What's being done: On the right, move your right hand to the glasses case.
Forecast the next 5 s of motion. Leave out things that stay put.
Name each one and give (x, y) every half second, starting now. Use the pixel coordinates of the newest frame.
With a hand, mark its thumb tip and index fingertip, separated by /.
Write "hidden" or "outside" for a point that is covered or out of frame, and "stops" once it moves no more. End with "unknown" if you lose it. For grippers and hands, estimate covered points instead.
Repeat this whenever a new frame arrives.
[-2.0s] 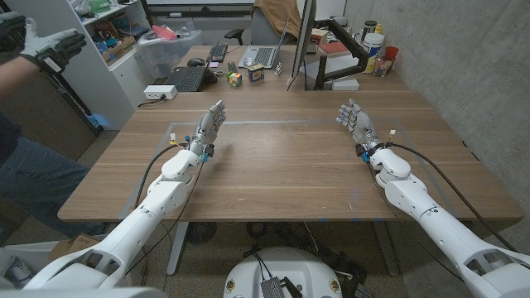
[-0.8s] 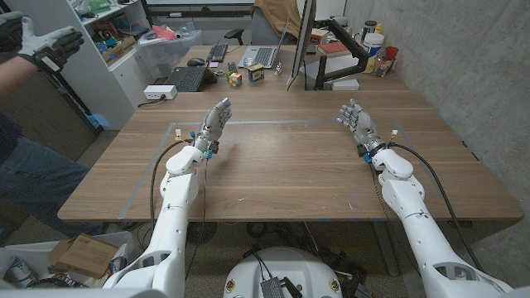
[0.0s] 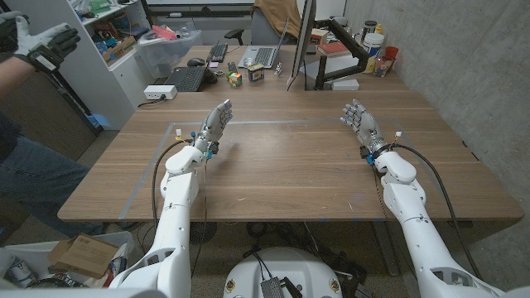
left robot hand: (223, 107)/(229, 100) (224, 106)/(229, 99) (225, 106)/(231, 99) (227, 105)/(233, 98) (229, 105)/(235, 98) (229, 105)/(236, 98) (229, 105)/(236, 98) (229, 104)/(237, 98) (231, 104)/(238, 96) stops
right robot hand: (357, 108)/(354, 100) (360, 108)/(357, 99) (364, 108)/(360, 99) (367, 108)/(364, 99) (370, 108)/(368, 99) (372, 110)/(370, 101) (375, 111)/(372, 102) stops
gloved human hand on the right: (20, 17)/(68, 25) (20, 17)/(67, 24) (16, 18)/(64, 23) (12, 18)/(61, 23) (8, 19)/(58, 22) (6, 21)/(56, 23) (3, 22)/(54, 24) (1, 24)/(52, 25) (0, 24)/(48, 23) (12, 24)/(44, 23) (27, 23)/(39, 23)

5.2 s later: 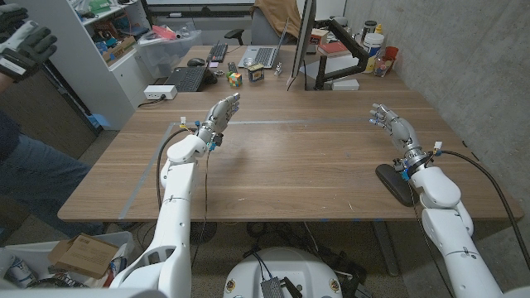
right robot hand: (378, 113)/(374, 104) (377, 115)/(374, 106) (377, 116)/(373, 108) (377, 117)/(373, 109) (378, 116)/(375, 110) (380, 116)/(377, 110) (380, 118)/(378, 112) (381, 122)/(379, 116) (382, 126)/(380, 119) (380, 130)/(379, 122) (377, 133)/(378, 125)
gloved human hand on the right: (33, 23)/(37, 23) (29, 24)/(34, 24) (24, 24)/(31, 26) (22, 24)/(30, 28) (19, 26)/(29, 30) (17, 27)/(28, 31) (15, 30)/(28, 33) (13, 33)/(27, 36) (11, 36)/(27, 39) (10, 39)/(27, 42) (10, 41)/(28, 43)

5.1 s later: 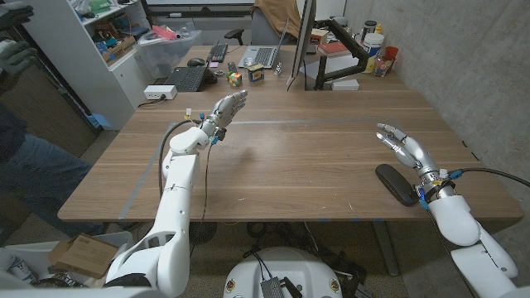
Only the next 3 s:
right robot hand: (377, 134)/(378, 125) (374, 137)/(376, 127) (373, 141)/(375, 131) (371, 146)/(374, 135) (368, 152)/(373, 139) (367, 157)/(371, 143) (366, 161)/(372, 147)
gloved human hand on the right: (10, 41)/(28, 44) (14, 46)/(30, 49) (15, 52)/(30, 52) (15, 57)/(31, 56) (13, 65)/(34, 60) (12, 73)/(38, 66) (13, 80)/(42, 71)

